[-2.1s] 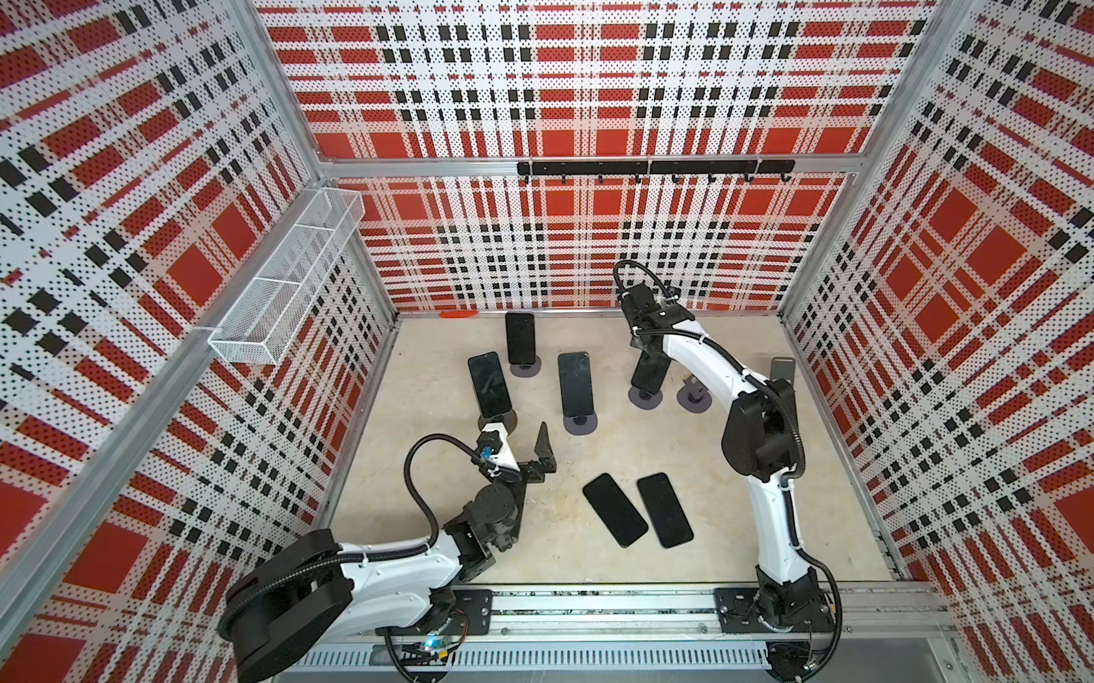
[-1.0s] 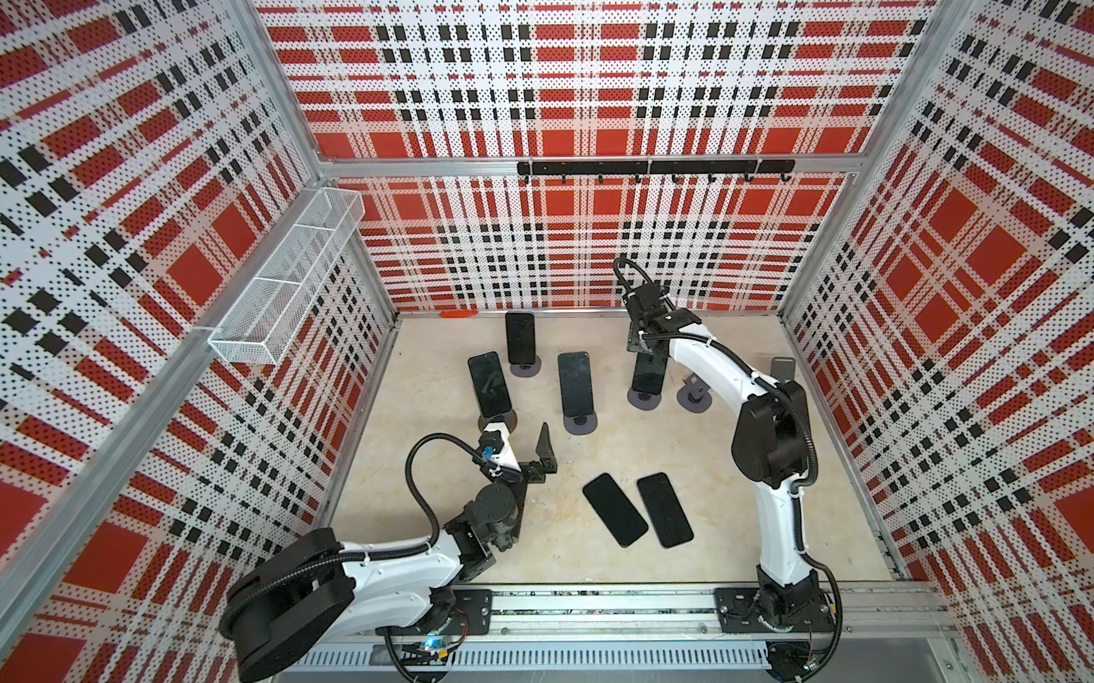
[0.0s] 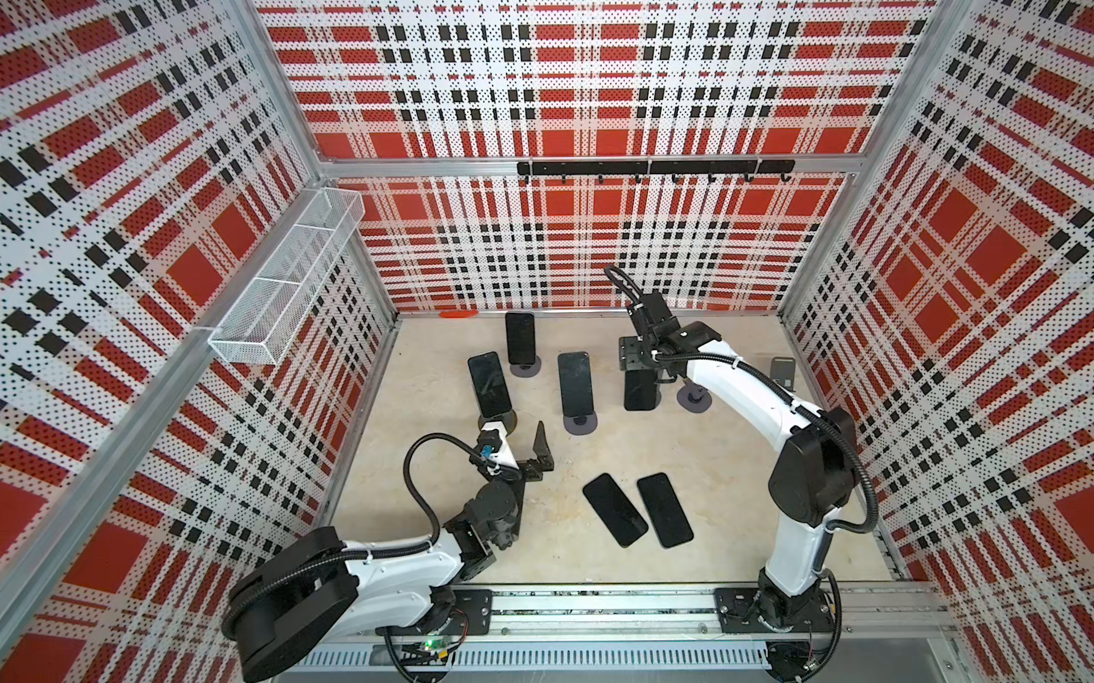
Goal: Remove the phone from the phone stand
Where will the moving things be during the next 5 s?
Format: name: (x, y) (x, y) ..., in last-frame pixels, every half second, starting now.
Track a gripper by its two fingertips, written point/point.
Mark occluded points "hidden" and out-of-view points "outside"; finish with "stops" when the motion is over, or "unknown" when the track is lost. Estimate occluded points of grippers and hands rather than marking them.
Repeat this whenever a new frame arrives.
black smartphone: (641, 377) (615, 422) (590, 468) (570, 507) (576, 525) (581, 539) stops
robot's left gripper: (495, 428)/(541, 424) (473, 428)/(518, 417) (460, 427)/(502, 411) (448, 434)/(487, 414) (446, 437)/(484, 417) (445, 439)/(484, 418) (442, 440)/(480, 419) stops
robot's right gripper: (623, 354)/(654, 352) (598, 406)/(628, 399) (561, 445)/(591, 431) (541, 496)/(570, 478) (542, 517)/(571, 497) stops

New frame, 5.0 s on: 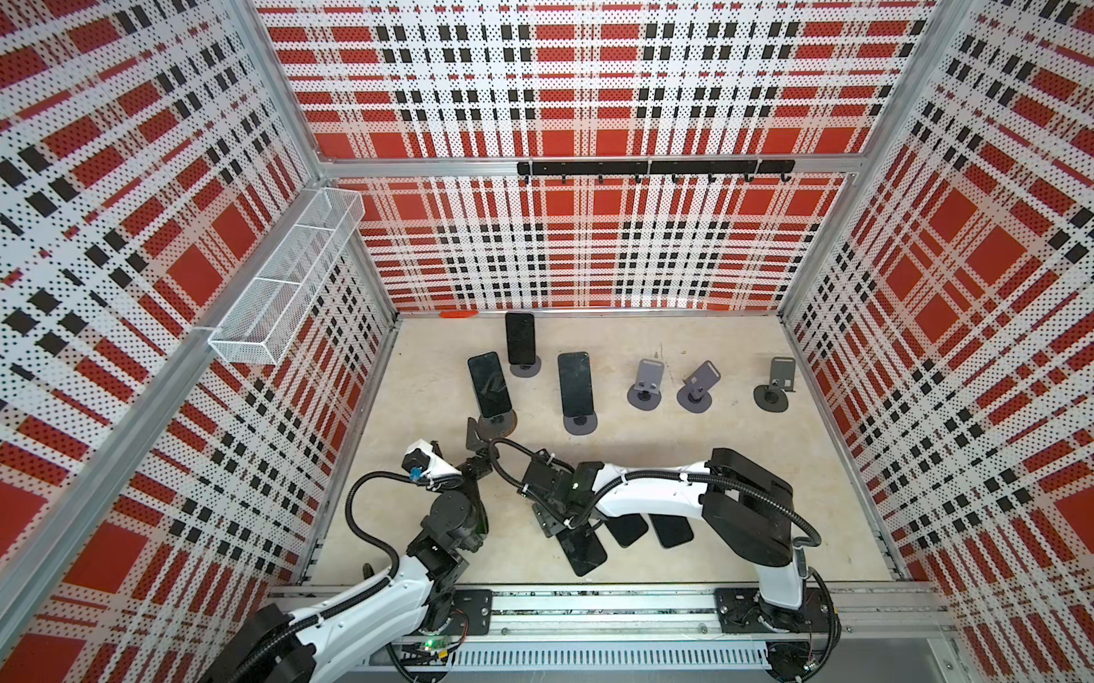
robot's left gripper: (436, 442)/(473, 420) (435, 442)/(472, 420) (436, 442)/(472, 420) (436, 442)/(473, 420) (437, 443)/(474, 421) (455, 422)/(493, 402) (496, 383)/(535, 370) (465, 386)/(508, 373) (435, 415)/(475, 396) stops
robot's right gripper: (544, 520)/(573, 503) (543, 520)/(572, 502) (540, 520)/(570, 502) (538, 520)/(568, 501) (533, 520)/(567, 500) (554, 459)/(594, 444) (573, 374)/(615, 368) (551, 347)/(594, 346) (550, 349)/(593, 348) (555, 354)/(596, 354) (555, 358)/(592, 357)

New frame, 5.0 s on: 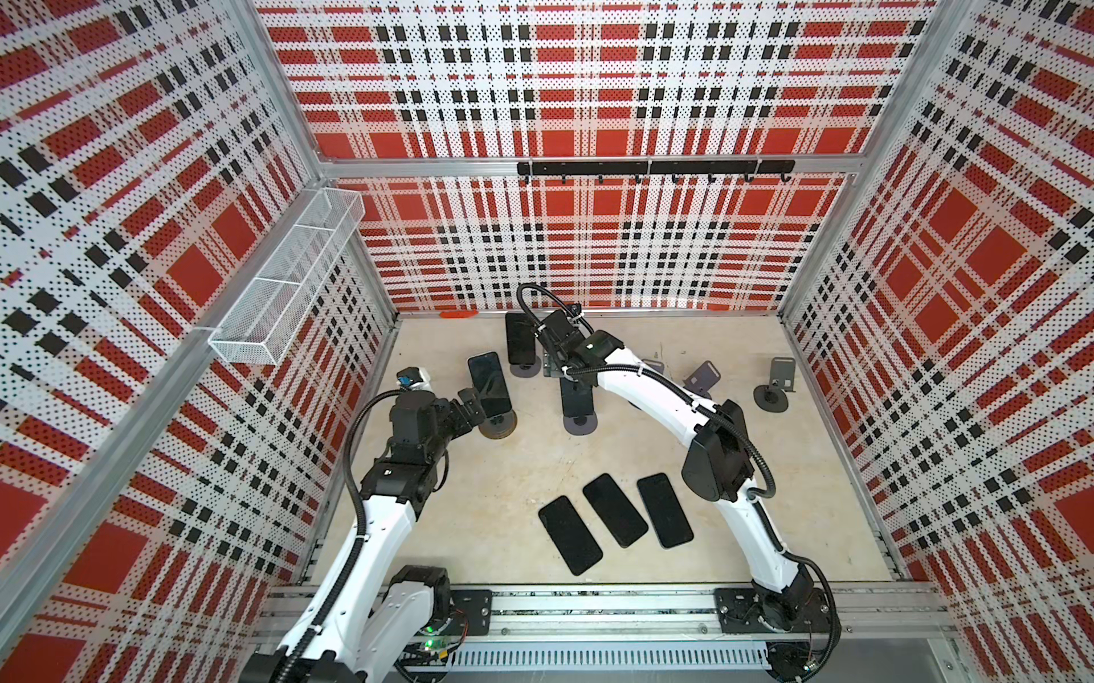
black smartphone: (576, 384) (576, 384) (574, 384) (574, 384) (577, 386) (580, 382) (623, 402) (692, 440) (713, 481) (711, 501) (687, 505)
robot's left gripper: (437, 410)/(476, 392) (437, 410)/(476, 391) (437, 411)/(476, 392) (438, 411)/(476, 392) (440, 410)/(477, 391) (446, 410)/(481, 390) (488, 420)/(525, 406) (513, 424)/(554, 417) (513, 427)/(555, 420) (509, 424)/(551, 416) (493, 427)/(535, 417)
robot's right gripper: (555, 358)/(592, 357) (554, 365)/(589, 363) (556, 367)/(587, 365) (556, 367)/(587, 364) (559, 370)/(589, 366) (556, 361)/(588, 359) (598, 371)/(632, 369) (679, 410)/(714, 416) (701, 457)/(735, 463) (694, 475)/(728, 481) (669, 482)/(702, 486)

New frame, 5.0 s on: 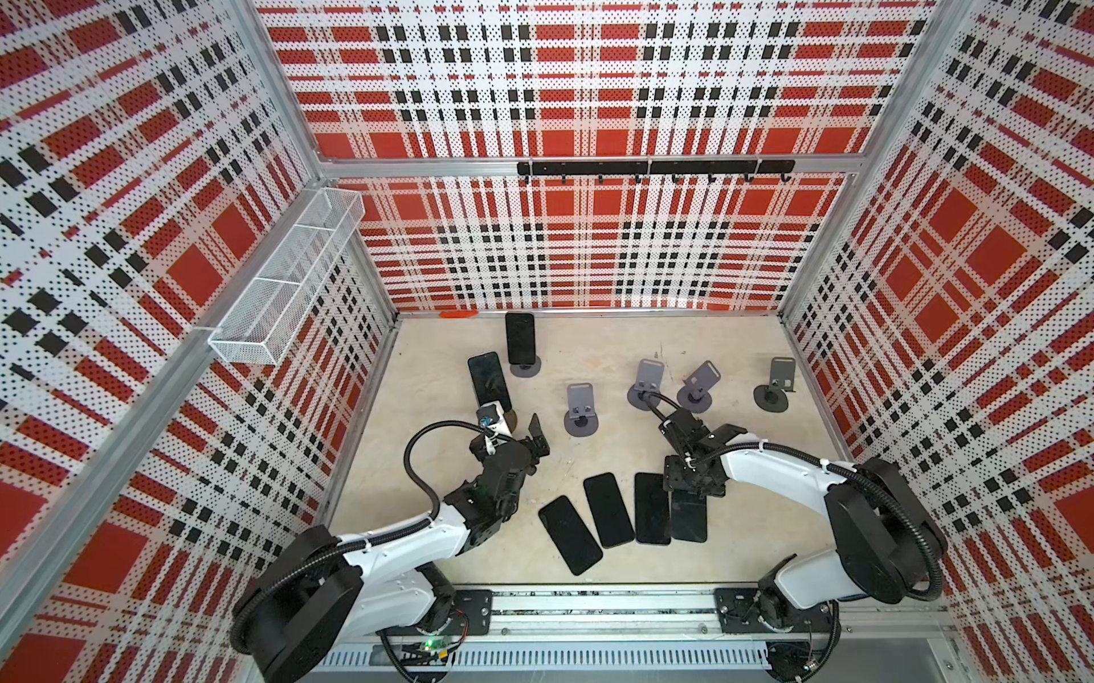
robot's left gripper: (494, 427)/(536, 417) (493, 428)/(535, 418) (495, 428)/(536, 418) (495, 428)/(536, 418) (496, 428)/(538, 419) (498, 429)/(540, 421) (497, 429)/(540, 420) (497, 428)/(539, 419) (498, 395)/(539, 382) (460, 382)/(502, 363) (459, 366)/(503, 351)
robot's right gripper: (671, 482)/(704, 486) (675, 481)/(708, 486) (678, 486)/(711, 490) (673, 486)/(706, 490) (673, 486)/(706, 490) (673, 486)/(706, 490) (673, 486)/(707, 489) (671, 484)/(707, 487) (675, 451)/(714, 456) (686, 403)/(732, 410) (675, 423)/(719, 422)

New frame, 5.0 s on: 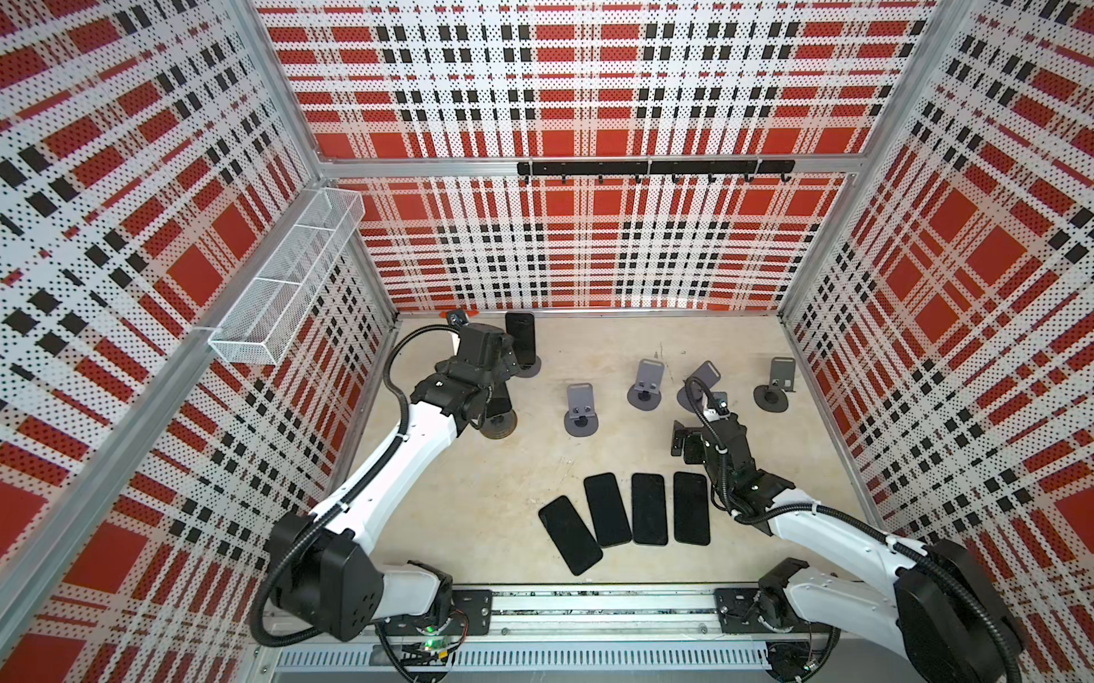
black smartphone: (489, 384) (489, 384) (489, 384) (489, 384) (489, 384) (489, 384) (488, 384) (486, 386) (487, 402) (501, 452) (511, 511)
robot's left gripper: (458, 366)/(502, 351) (453, 359)/(495, 347) (465, 355)/(506, 346) (465, 359)/(506, 348) (462, 369)/(501, 356) (462, 370)/(495, 357) (465, 372)/(497, 360) (461, 370)/(492, 358) (455, 384)/(489, 373) (485, 436)/(520, 431) (491, 492)/(525, 484)

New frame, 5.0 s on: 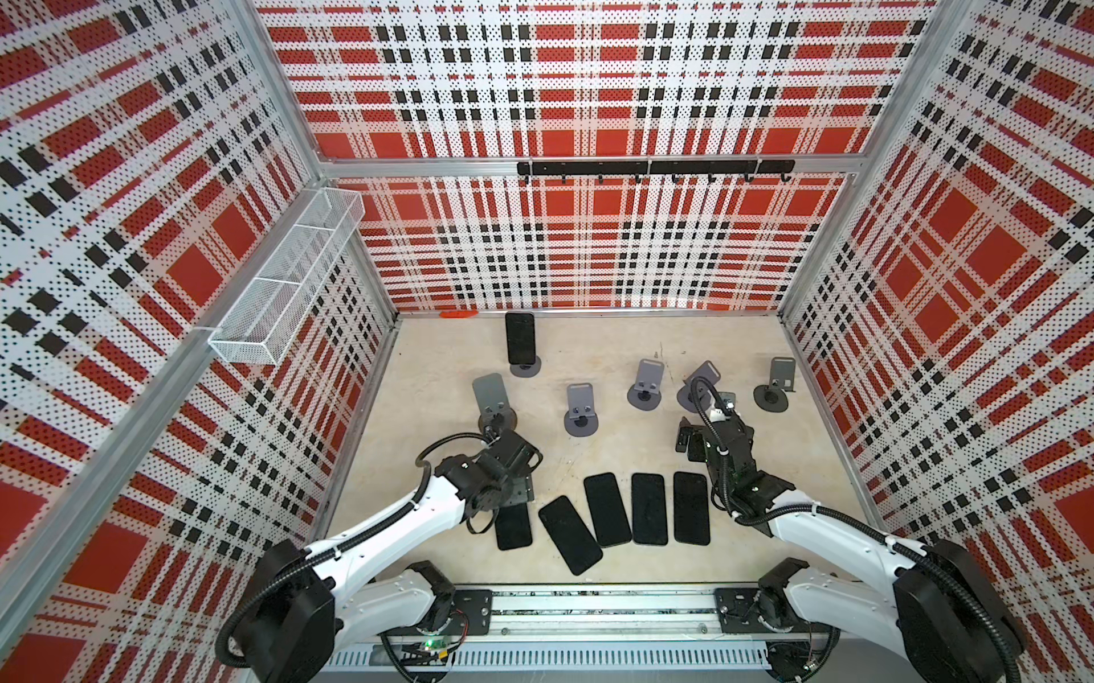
black smartphone: (511, 511) (516, 528) (515, 536) (516, 536) (520, 534) stops
robot's left gripper: (491, 492)/(525, 484) (497, 511)/(530, 504) (497, 517)/(531, 511) (498, 517)/(532, 511) (504, 515)/(537, 509) (504, 513)/(536, 505) (503, 510)/(537, 503) (502, 510)/(539, 503) (513, 404)/(555, 395) (493, 354)/(537, 343) (482, 316)/(523, 308)

